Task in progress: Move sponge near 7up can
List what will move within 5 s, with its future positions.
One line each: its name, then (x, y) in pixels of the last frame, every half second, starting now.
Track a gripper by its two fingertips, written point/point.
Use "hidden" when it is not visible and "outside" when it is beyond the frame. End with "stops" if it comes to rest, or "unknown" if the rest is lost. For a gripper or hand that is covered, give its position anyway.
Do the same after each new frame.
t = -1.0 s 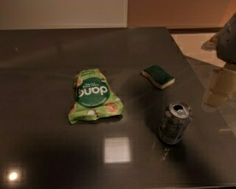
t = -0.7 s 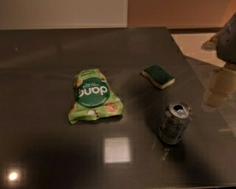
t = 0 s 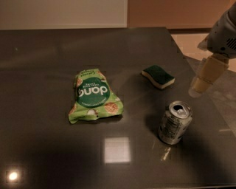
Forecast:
green and yellow sponge: (158, 77) (158, 77) (158, 77) (158, 77) (158, 77) (158, 76) (158, 73) (159, 72) (159, 74) (159, 81) (159, 89)
robot gripper: (193, 95)/(199, 47) (183, 83)/(195, 45) (175, 82)/(189, 48) (167, 86)/(182, 53) (162, 88)/(177, 56) (160, 87)/(174, 60) (160, 85)/(170, 68) (162, 83)/(169, 71) (164, 85)/(169, 74) (169, 93)/(171, 79) (172, 101)/(170, 81)

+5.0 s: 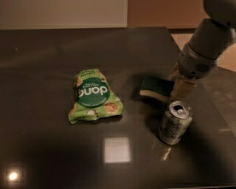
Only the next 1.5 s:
green and yellow sponge: (159, 89) (161, 94) (162, 98) (161, 109)
silver 7up can: (175, 123) (175, 123) (175, 123) (175, 128)
robot gripper: (172, 101)/(170, 81) (176, 105)/(171, 85) (181, 108)/(170, 89) (188, 115)/(166, 84)

